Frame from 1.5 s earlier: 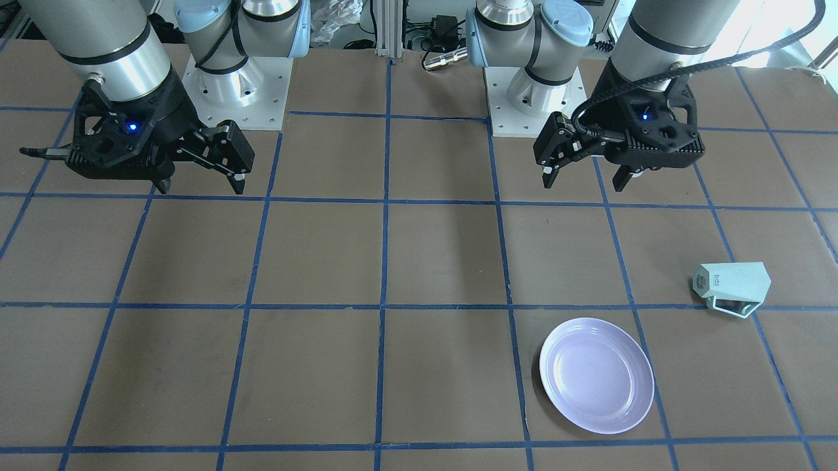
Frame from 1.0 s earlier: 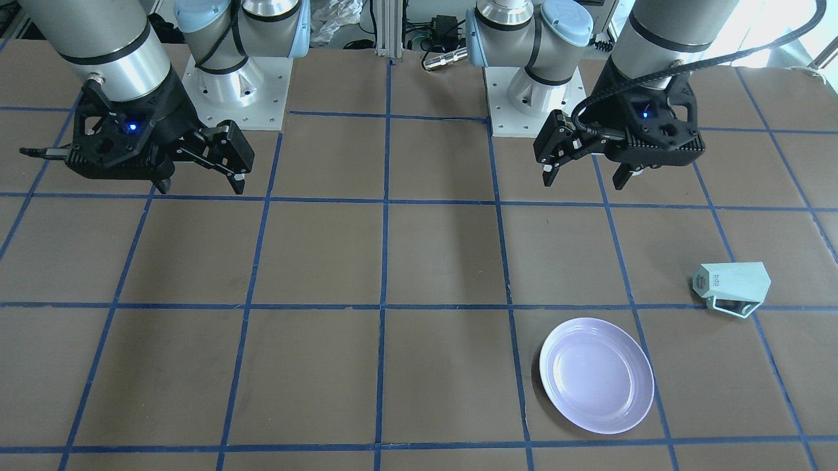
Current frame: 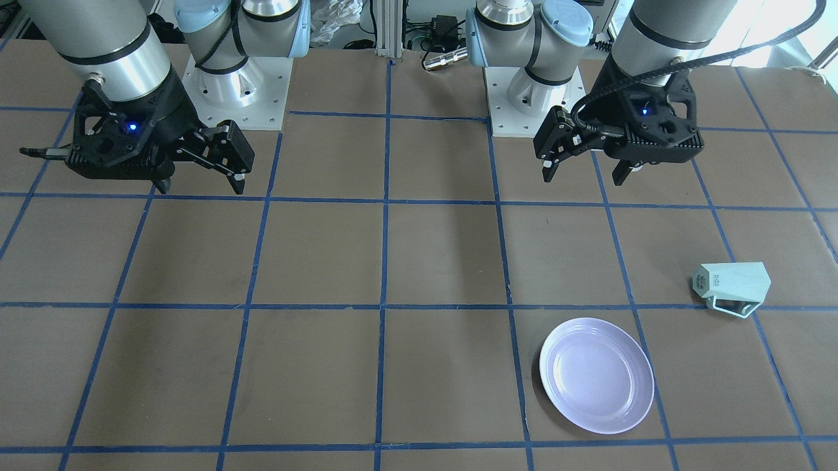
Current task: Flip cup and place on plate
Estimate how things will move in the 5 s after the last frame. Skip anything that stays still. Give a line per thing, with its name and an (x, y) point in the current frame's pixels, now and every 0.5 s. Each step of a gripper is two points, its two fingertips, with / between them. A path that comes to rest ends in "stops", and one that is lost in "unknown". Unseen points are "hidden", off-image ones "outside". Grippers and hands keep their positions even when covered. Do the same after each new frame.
robot's left gripper: (611, 182)/(547, 179) (610, 178)/(547, 175) (651, 171)/(587, 170) (740, 171)/(679, 166) (812, 189)/(758, 177) outside/(796, 205) (816, 252)/(787, 239) (780, 269)/(762, 257) (755, 272)/(745, 260) (751, 276)/(743, 263) (741, 275)/(737, 263)

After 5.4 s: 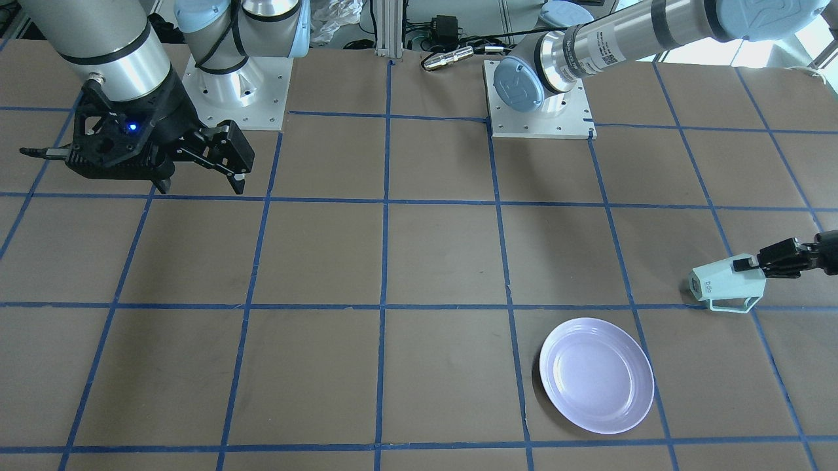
mint green hexagonal cup: (728, 283) (733, 279) (737, 275) (724, 279) (694, 291) (663, 303) (642, 327) (621, 351) (611, 362) stops
robot's left gripper: (735, 271)/(733, 265) (736, 268)/(736, 266) (741, 261)/(741, 260) (732, 244)/(730, 243) (693, 243)/(690, 242) (649, 278)/(646, 277) (607, 319)/(604, 317) (599, 334)/(596, 333) (594, 338)/(591, 337) (593, 343)/(584, 338) (617, 343)/(572, 322)

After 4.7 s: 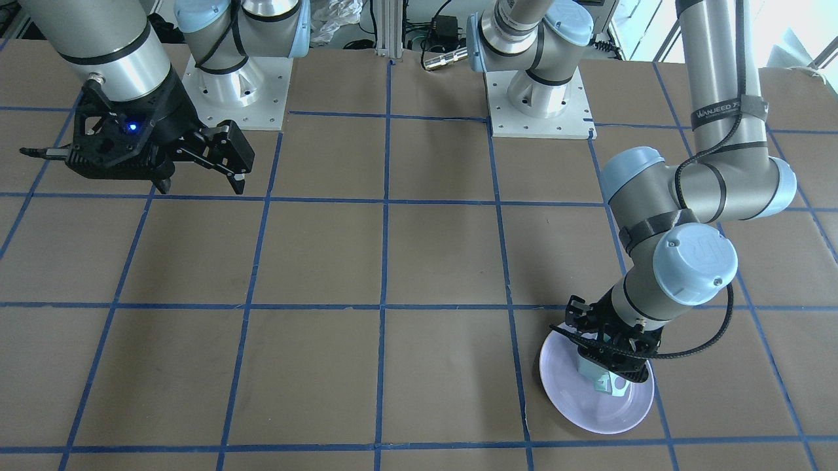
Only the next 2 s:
robot's left gripper: (601, 346)/(579, 335) (624, 328)/(572, 303) (616, 261)/(556, 240) (611, 181)/(545, 169) (584, 159)/(519, 149)

